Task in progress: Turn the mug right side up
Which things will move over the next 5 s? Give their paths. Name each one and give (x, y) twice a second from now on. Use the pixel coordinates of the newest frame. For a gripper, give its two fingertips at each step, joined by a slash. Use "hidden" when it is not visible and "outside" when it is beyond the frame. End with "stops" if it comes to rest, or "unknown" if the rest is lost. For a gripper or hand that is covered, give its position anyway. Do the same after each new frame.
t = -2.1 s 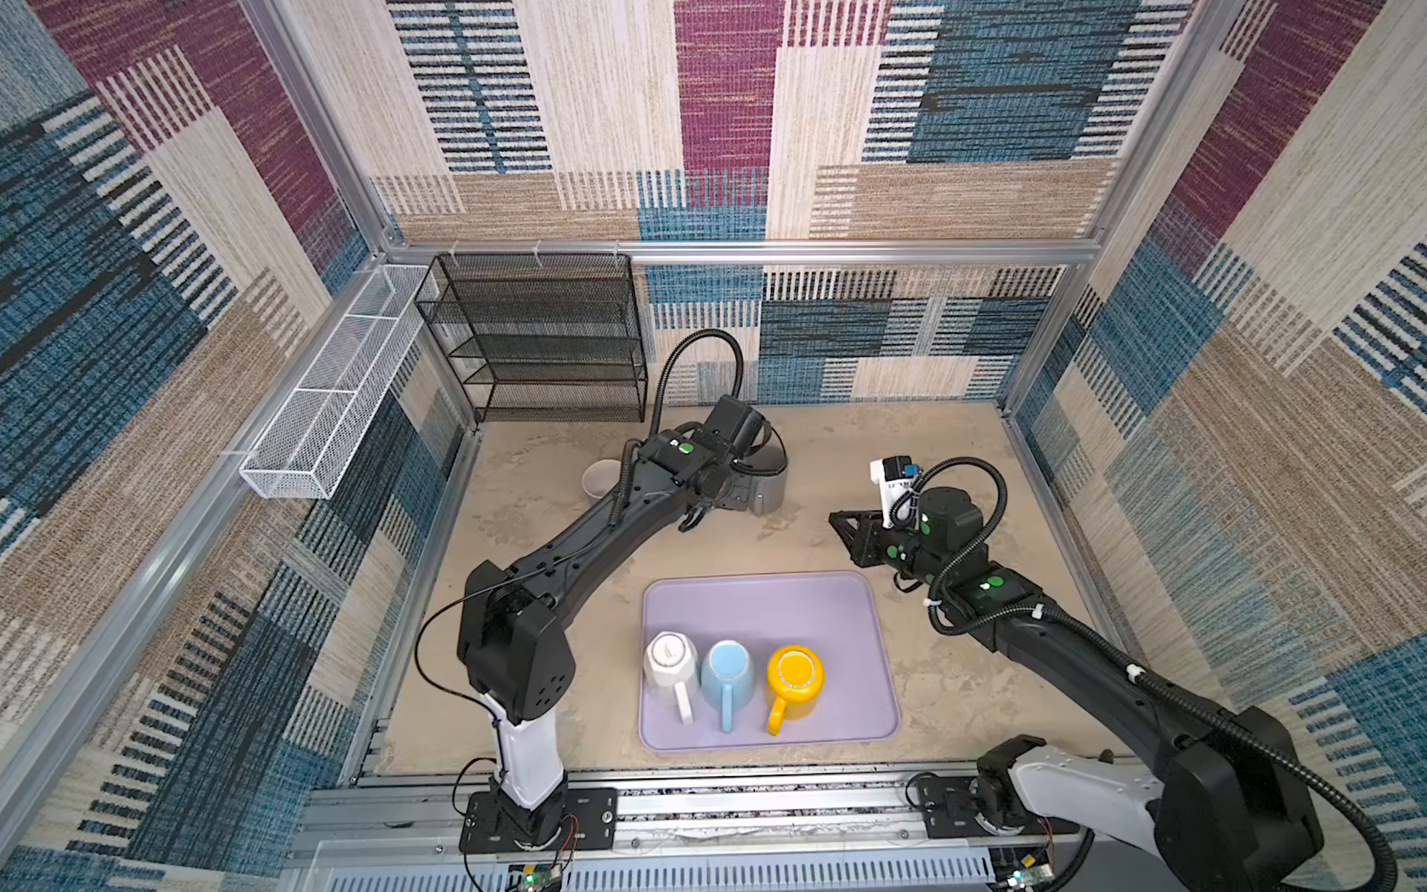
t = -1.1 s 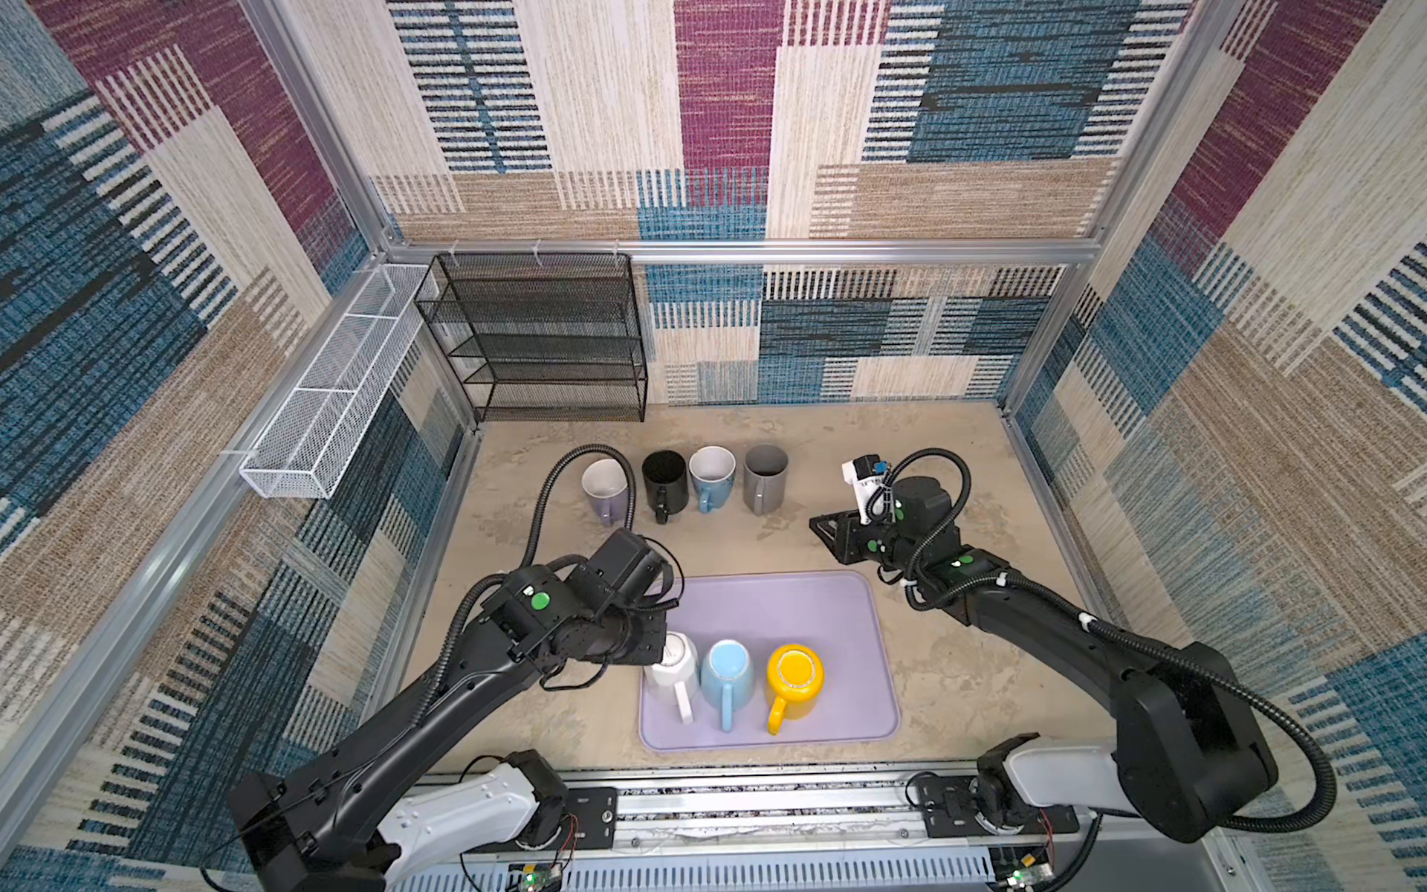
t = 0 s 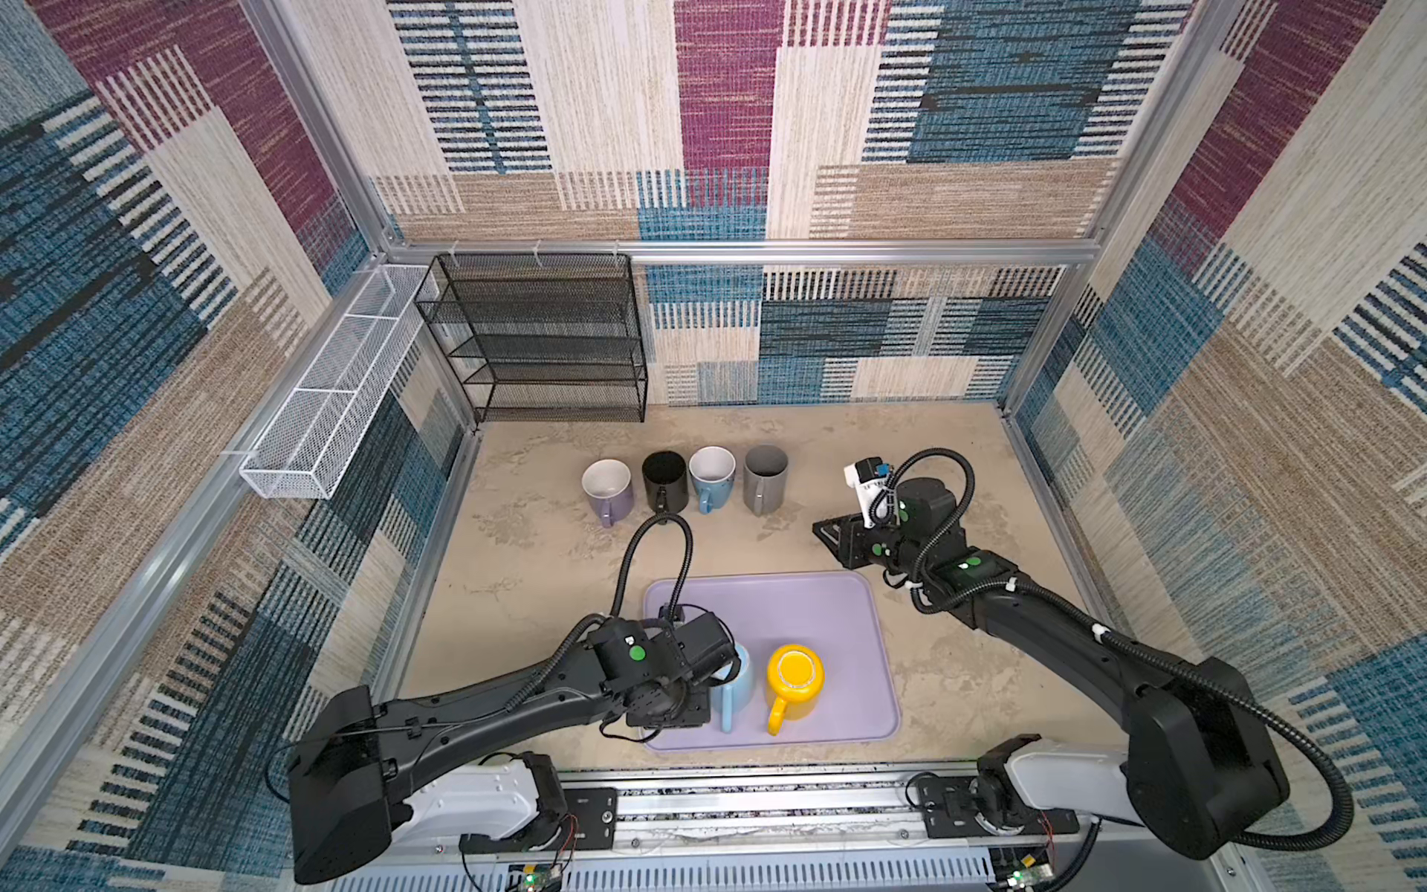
robot's left gripper: (674, 709)/(695, 708) (672, 701)/(691, 700) (666, 679)/(683, 678) (668, 664)/(682, 665) (673, 660)/(682, 661) (673, 659)/(680, 660) (669, 644)/(676, 644) (673, 627)/(679, 627) (687, 581)/(693, 581) (713, 513)/(718, 513) (736, 472)/(740, 472)

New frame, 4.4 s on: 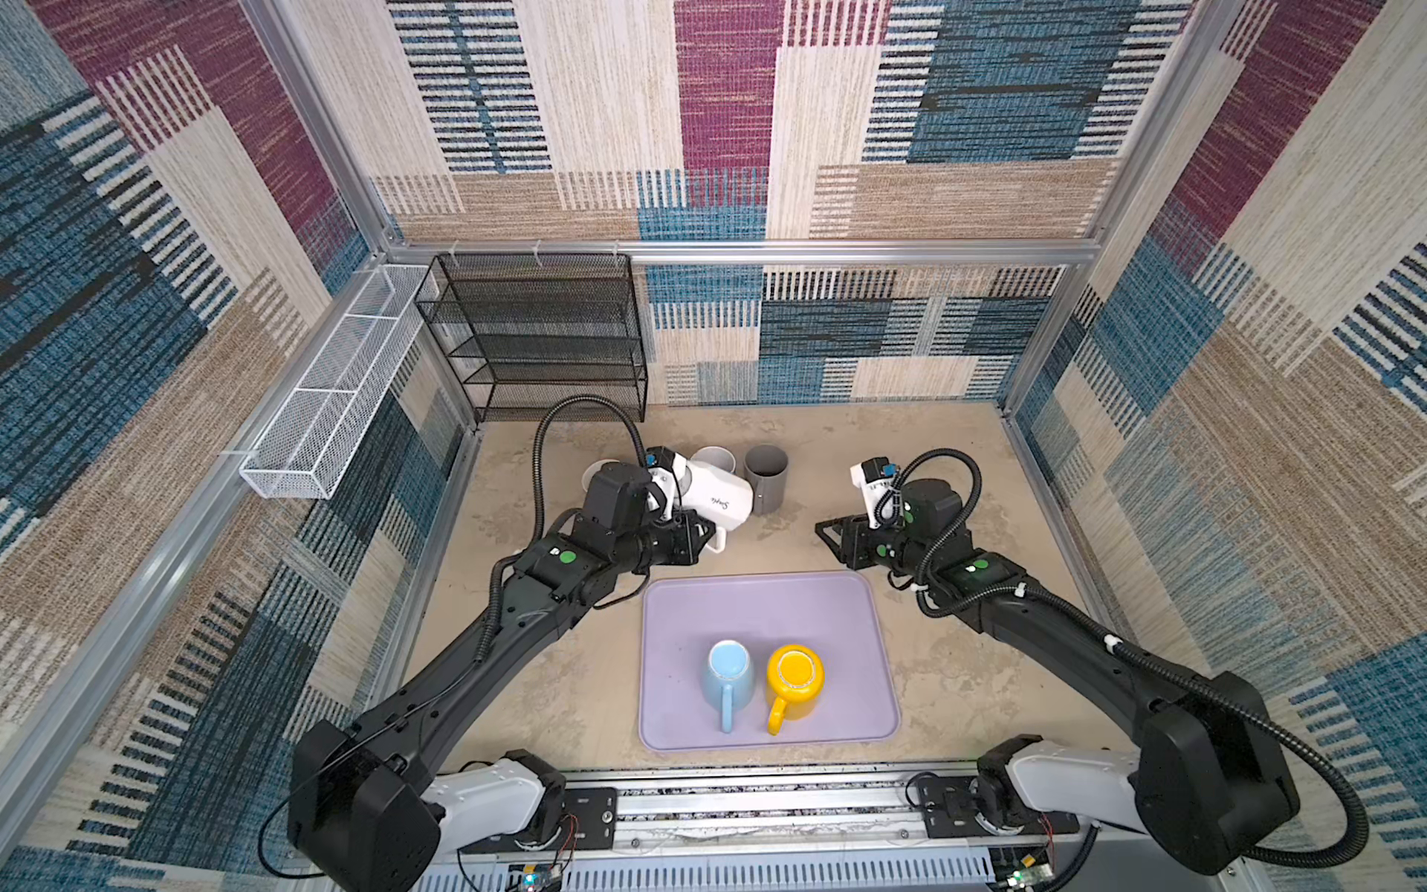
white mug: (716, 495) (731, 472) (747, 449) (761, 438) (773, 442) (783, 442) (786, 442) (789, 442) (787, 442) (785, 444) (787, 454)
robot's left gripper: (709, 527)/(714, 527) (731, 476)/(736, 476) (749, 469)/(753, 470) (762, 471)/(764, 474) (775, 477)/(776, 480) (785, 478)/(786, 481) (791, 477)/(792, 481) (793, 478)/(794, 481) (791, 477)/(795, 489) (778, 481)/(786, 494) (760, 500)/(771, 512)
robot's right gripper: (816, 528)/(831, 526) (807, 507)/(828, 502) (795, 492)/(808, 482) (799, 501)/(803, 484) (794, 498)/(796, 483) (796, 491)/(796, 479) (797, 488)/(797, 478) (799, 484)/(799, 479) stops

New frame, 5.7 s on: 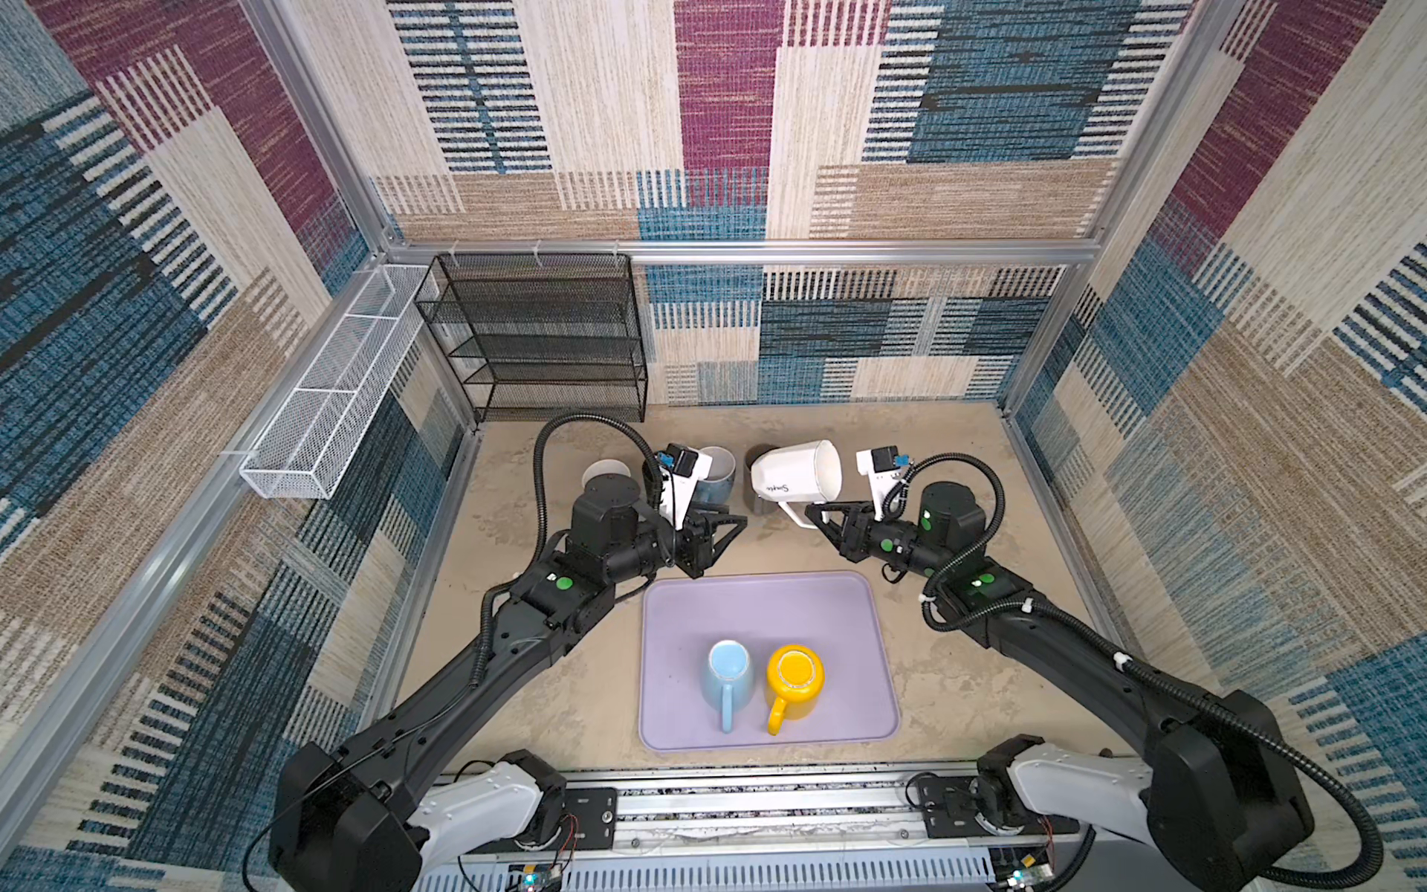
white mug: (796, 475) (812, 484) (825, 484) (827, 475) (823, 468) stops
robot's left gripper: (732, 512)/(746, 522) (727, 516)/(742, 525) (722, 517)/(737, 525) (717, 520)/(732, 528) (714, 525)/(729, 533) stops
robot's right gripper: (806, 510)/(811, 508) (817, 514)/(823, 514) (826, 509)/(834, 509) (829, 497)/(837, 498) stops

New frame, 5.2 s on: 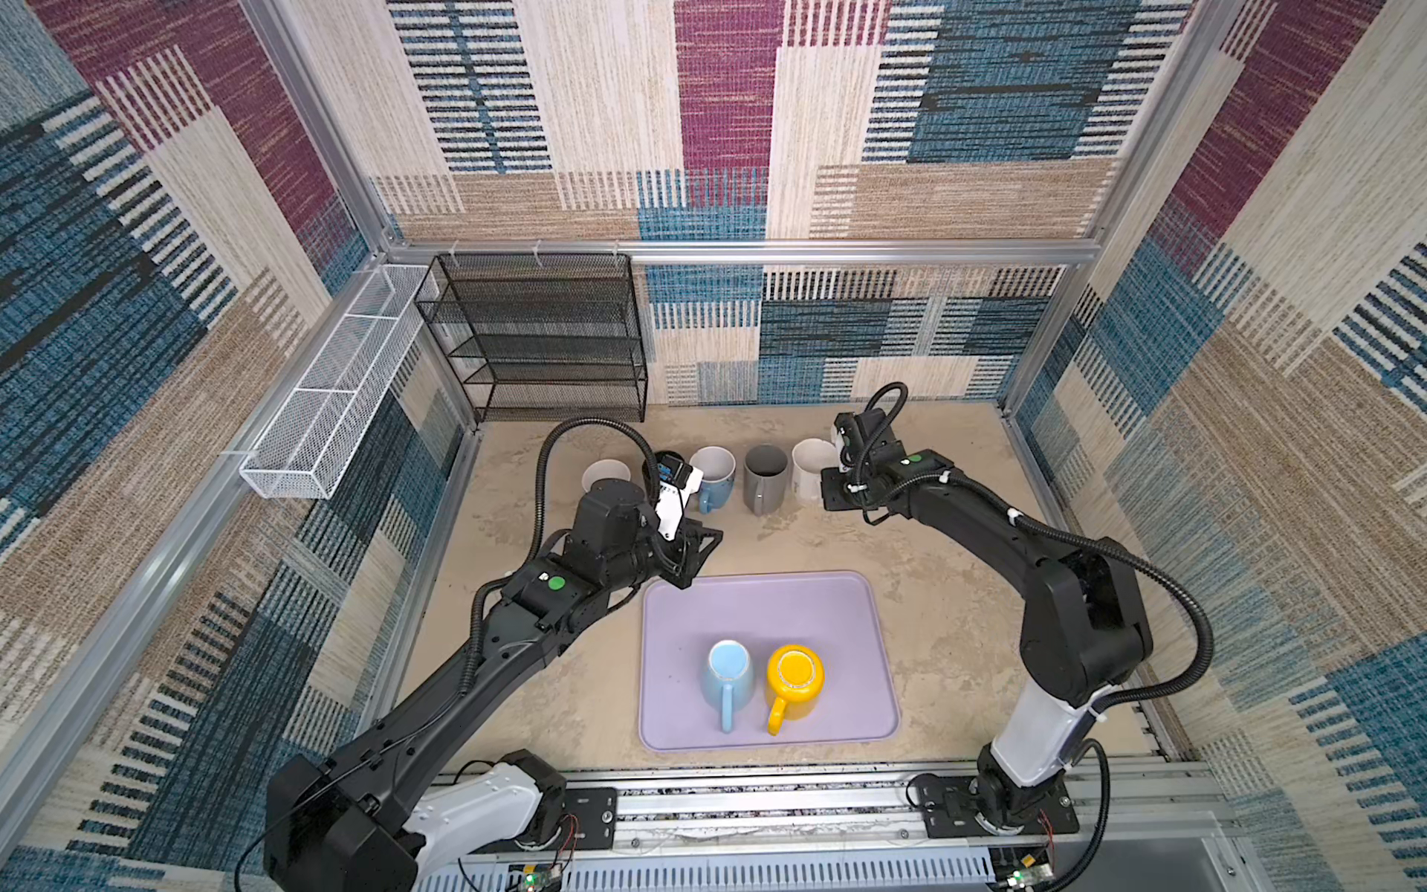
robot's left gripper: (706, 528)/(722, 536) (701, 569)/(716, 574) (692, 643)/(709, 646) (696, 705)/(716, 708) (703, 706)/(726, 709) (718, 701)/(740, 705) (717, 696)/(737, 699) (695, 666)/(714, 668) (704, 652)/(720, 656) stops
robot's right gripper: (827, 491)/(838, 491) (842, 502)/(853, 502) (852, 508)/(864, 508) stops

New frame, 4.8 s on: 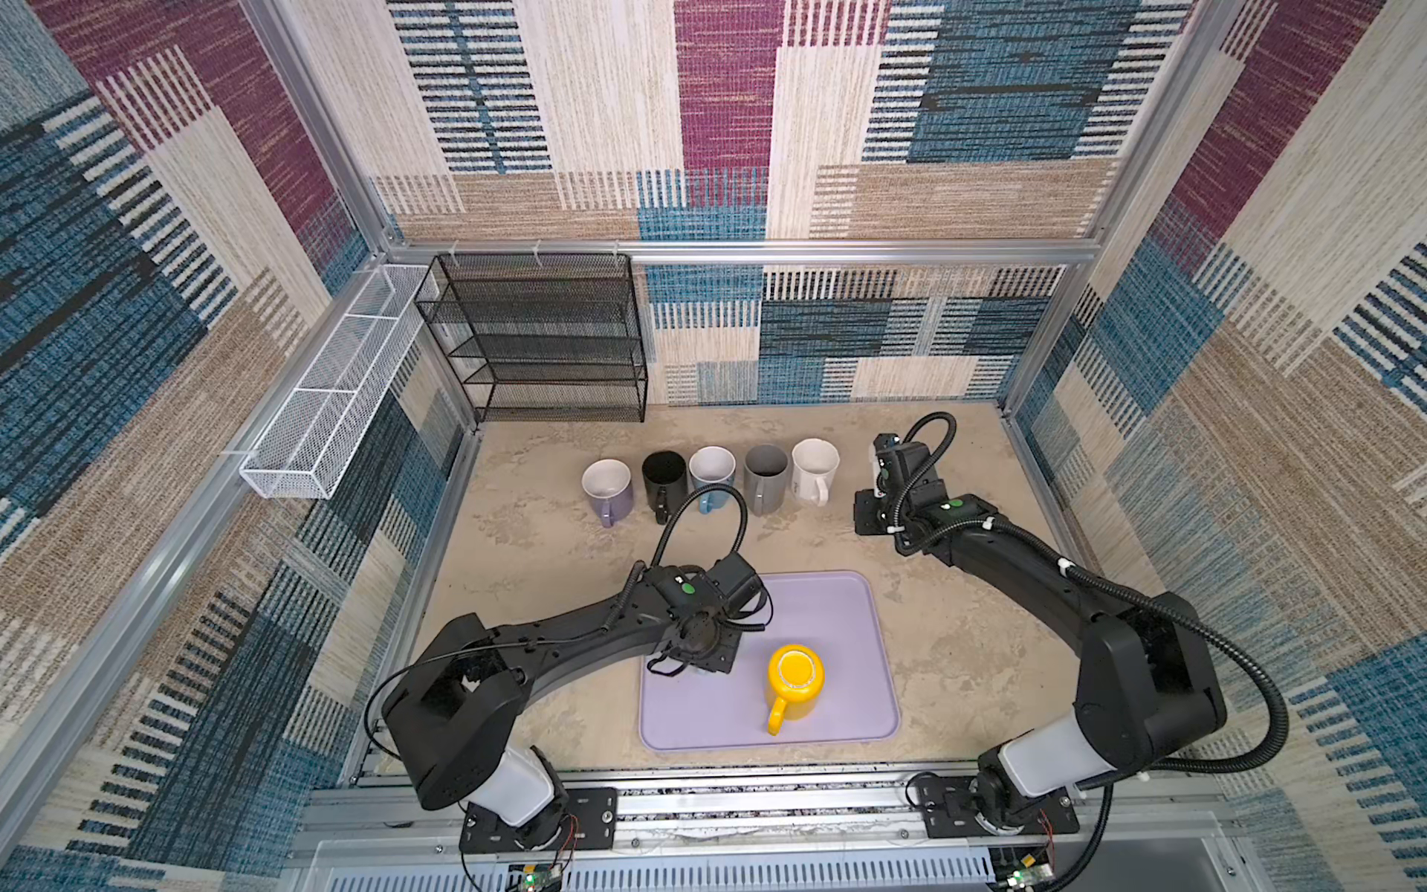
robot's left gripper: (706, 651)/(715, 655) (708, 650)/(713, 652) (712, 627)/(717, 629) (722, 576)/(727, 578) (733, 536)/(738, 537) (742, 525)/(745, 527) (756, 515)/(758, 518) (759, 517)/(761, 520) stops
robot's right gripper: (860, 507)/(872, 507) (861, 506)/(873, 506) (865, 511)/(877, 511) (852, 518)/(862, 518) (830, 515)/(837, 513) (813, 518)/(819, 513) (793, 532)/(798, 522) (784, 531)/(786, 518) (775, 527)/(777, 516) (771, 523)/(771, 514) (773, 515)/(772, 509)

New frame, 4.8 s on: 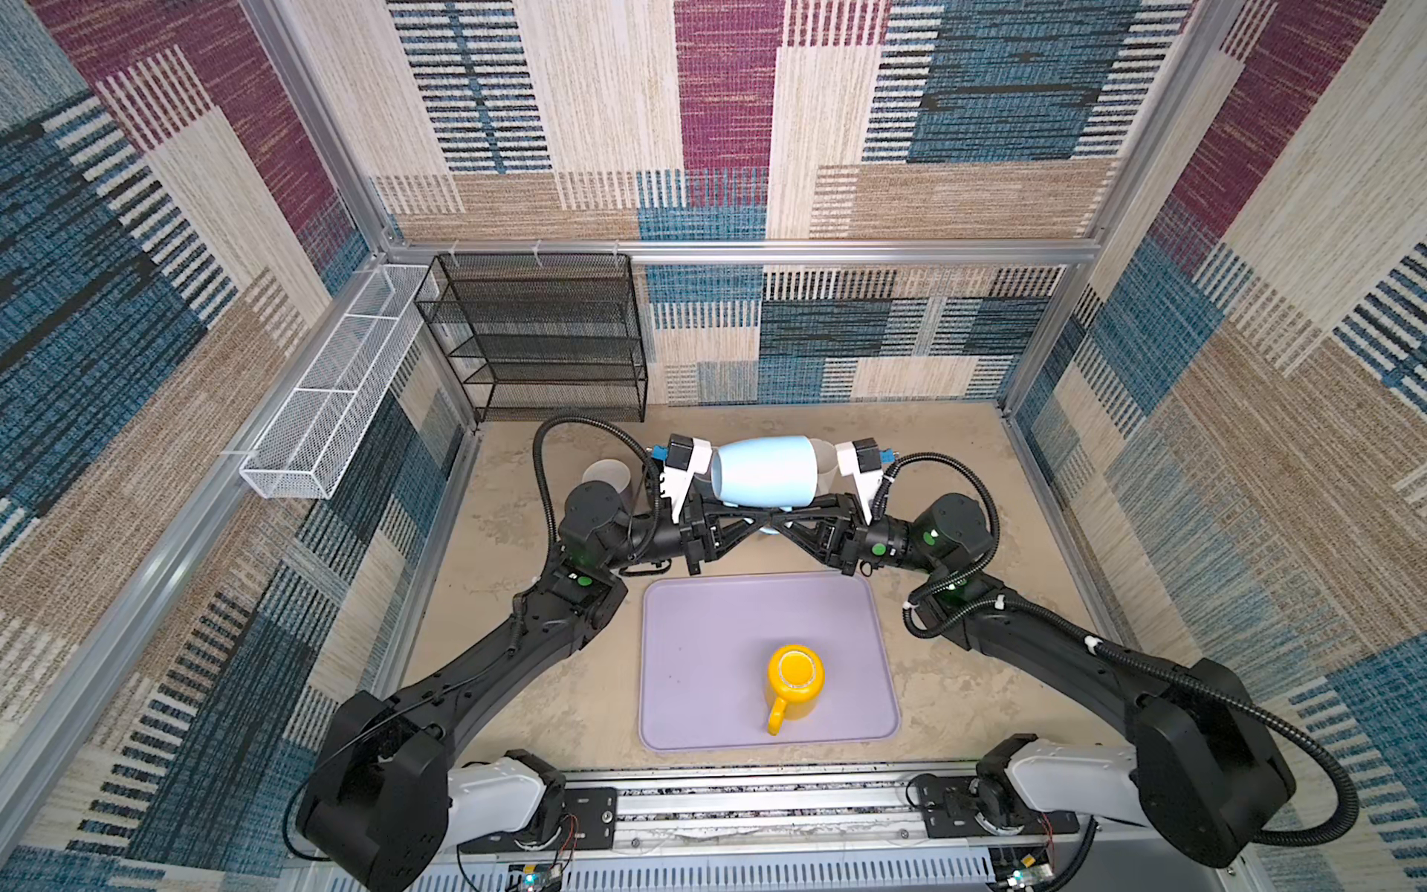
light blue mug: (765, 473) (765, 471) (765, 472) (763, 474) (761, 476) (777, 477) (821, 472) (865, 460) (879, 459) (875, 463) (870, 467)
robot's left gripper: (767, 514)/(768, 518) (770, 515)/(771, 518) (771, 515)/(772, 519) (755, 518)/(762, 530) (739, 518)/(750, 533) (712, 521)/(728, 529) (690, 535)/(708, 540) (687, 538)/(705, 542) (686, 539)/(703, 543) stops
robot's right gripper: (772, 519)/(772, 511) (773, 510)/(773, 506) (776, 510)/(775, 506) (779, 509)/(779, 504) (780, 510)/(781, 506) (785, 515)/(788, 513) (834, 502)/(840, 502) (872, 484)/(879, 484) (883, 480)/(891, 480) (876, 480)/(883, 480) (871, 485)/(878, 484)

